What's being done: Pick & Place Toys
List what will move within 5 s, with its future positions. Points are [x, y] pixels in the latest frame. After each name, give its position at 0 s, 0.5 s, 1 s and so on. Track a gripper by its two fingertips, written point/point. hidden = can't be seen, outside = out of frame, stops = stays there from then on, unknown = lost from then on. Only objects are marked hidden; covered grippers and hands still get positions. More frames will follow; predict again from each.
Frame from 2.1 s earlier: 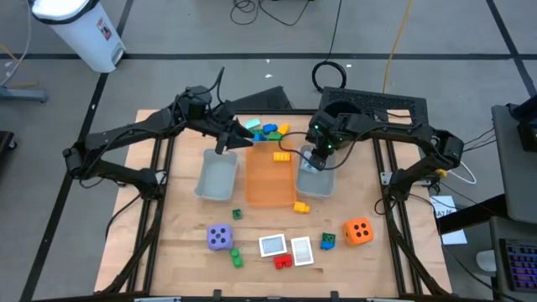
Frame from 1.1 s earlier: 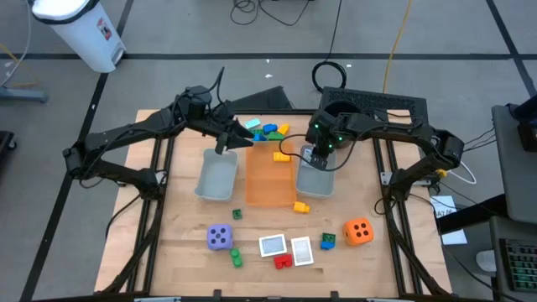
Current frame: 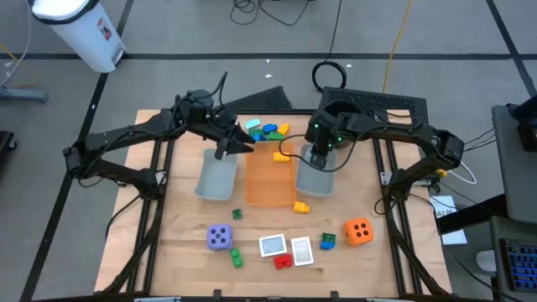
robot's left gripper: [256, 143]/[254, 150] [256, 143]/[254, 150] [255, 140]/[253, 148] [228, 154]/[227, 162] [220, 176]/[219, 187] [220, 181]/[222, 192] [231, 184]/[236, 194] [240, 154]/[243, 164] [245, 126]/[247, 135] [251, 115]/[259, 121] [255, 128]/[265, 132]
robot's right gripper: [311, 153]/[313, 148] [314, 148]/[315, 143] [299, 125]/[302, 121] [303, 112]/[306, 108] [287, 149]/[290, 144] [280, 171]/[282, 166] [282, 191]/[284, 187] [275, 169]/[277, 164] [277, 124]/[279, 123] [291, 94]/[294, 93] [318, 73]/[321, 72]

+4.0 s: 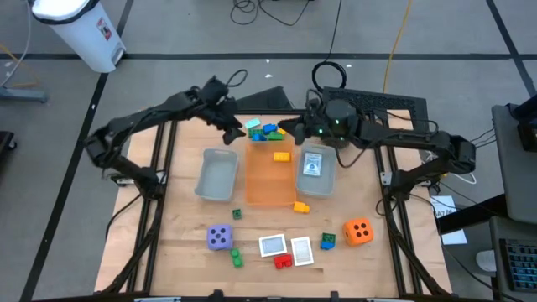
light blue toy block: [259, 137] [259, 137] [259, 137] [259, 137] [258, 137] [257, 137] [259, 139] [259, 136] [260, 126] [261, 114] [261, 110]
robot's left gripper: [245, 126]/[247, 135] [251, 115]/[259, 121] [255, 128]/[265, 132] [250, 134]/[261, 136] [248, 137]/[258, 140] [246, 139]/[253, 141] [250, 140]/[251, 140] [250, 138]/[250, 138] [248, 111]/[248, 111] [255, 92]/[255, 93] [257, 102]/[257, 102]
robot's right gripper: [277, 124]/[279, 123] [291, 94]/[294, 93] [318, 73]/[321, 72] [320, 76]/[323, 74] [320, 76]/[323, 74] [320, 76]/[323, 74] [320, 75]/[323, 74] [320, 75]/[323, 74] [318, 77]/[320, 76] [291, 96]/[290, 97] [277, 109]/[271, 114]

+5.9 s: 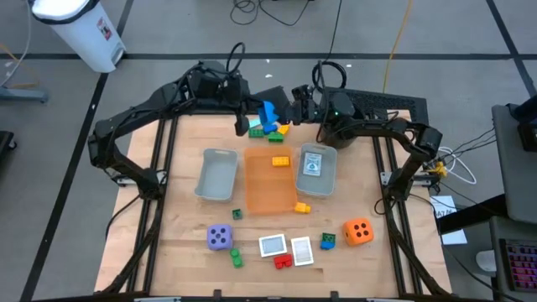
light blue toy block: [268, 113] [268, 112] [268, 112] [272, 109] [282, 91] [269, 107] [261, 132] [256, 141] [256, 146] [260, 156] [262, 159]
robot's left gripper: [265, 103]/[265, 103] [266, 102]/[266, 102] [266, 101]/[266, 103] [264, 90]/[267, 102] [235, 87]/[239, 101] [232, 104]/[234, 113] [233, 116]/[233, 122] [218, 111]/[216, 118] stops
robot's right gripper: [274, 111]/[267, 114] [274, 111]/[268, 114] [274, 112]/[269, 113] [275, 108]/[271, 110] [287, 90]/[282, 91] [271, 104]/[270, 101] [260, 140]/[261, 135] [255, 137]/[256, 131] [258, 152]/[258, 146] [262, 158]/[261, 151] [263, 163]/[263, 156]

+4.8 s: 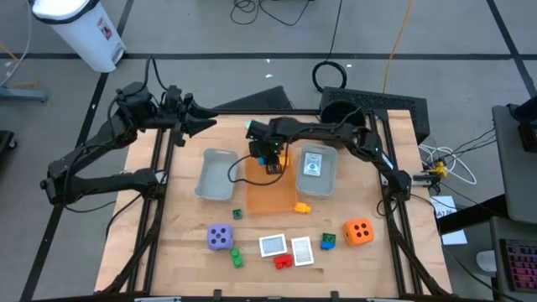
robot's left gripper: [218, 114]/[217, 121] [218, 113]/[217, 121] [217, 111]/[216, 118] [217, 111]/[216, 118] [217, 111]/[216, 118] [217, 110]/[216, 118] [218, 110]/[218, 117] [227, 128]/[228, 133] [227, 129]/[228, 135] [234, 113]/[235, 119] [243, 118]/[243, 122]
robot's right gripper: [267, 163]/[266, 156] [262, 162]/[262, 155] [261, 160]/[260, 153] [261, 161]/[260, 153] [260, 160]/[259, 152] [252, 149]/[254, 140] [237, 124]/[240, 115] [233, 125]/[237, 116] [256, 127]/[260, 119] [292, 127]/[297, 121] [288, 116]/[290, 109]

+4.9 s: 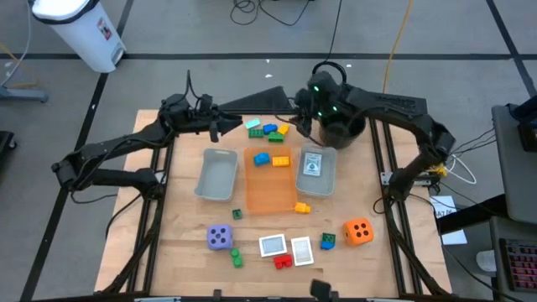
robot's left gripper: [243, 118]/[243, 122] [243, 124]/[242, 128] [243, 128]/[241, 132] stops
robot's right gripper: [289, 119]/[292, 112] [281, 107]/[282, 101] [279, 119]/[283, 110] [280, 126]/[285, 116] [281, 133]/[288, 123] [283, 133]/[289, 124] [283, 132]/[289, 124] [285, 130]/[288, 125] [286, 131]/[288, 127] [287, 127]/[293, 122] [275, 121]/[285, 116]

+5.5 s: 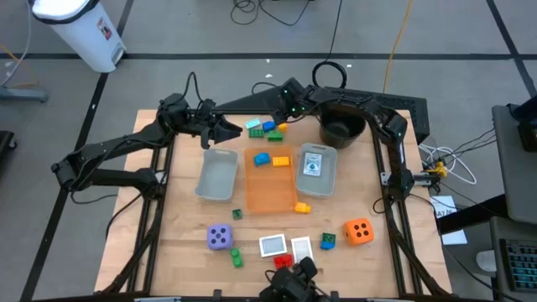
yellow toy block: [281, 127] [281, 127] [281, 127] [281, 127] [281, 127] [281, 126] [280, 126] [277, 125] [267, 127] [257, 128] [248, 129]
robot's left gripper: [242, 131]/[240, 135] [242, 131]/[240, 135] [242, 130]/[240, 135] [242, 130]/[240, 135] [242, 131]/[240, 135] [242, 130]/[240, 134] [242, 130]/[240, 134] [242, 130]/[240, 134] [242, 131]/[240, 135] [242, 126]/[240, 132] [241, 119]/[240, 127]
robot's right gripper: [278, 117]/[289, 112] [277, 124]/[288, 119] [279, 123]/[289, 118] [284, 124]/[294, 118] [279, 122]/[290, 118] [277, 127]/[288, 123] [280, 126]/[288, 123] [281, 123]/[286, 120] [270, 110]/[275, 107] [255, 127]/[257, 122] [248, 135]/[250, 130]

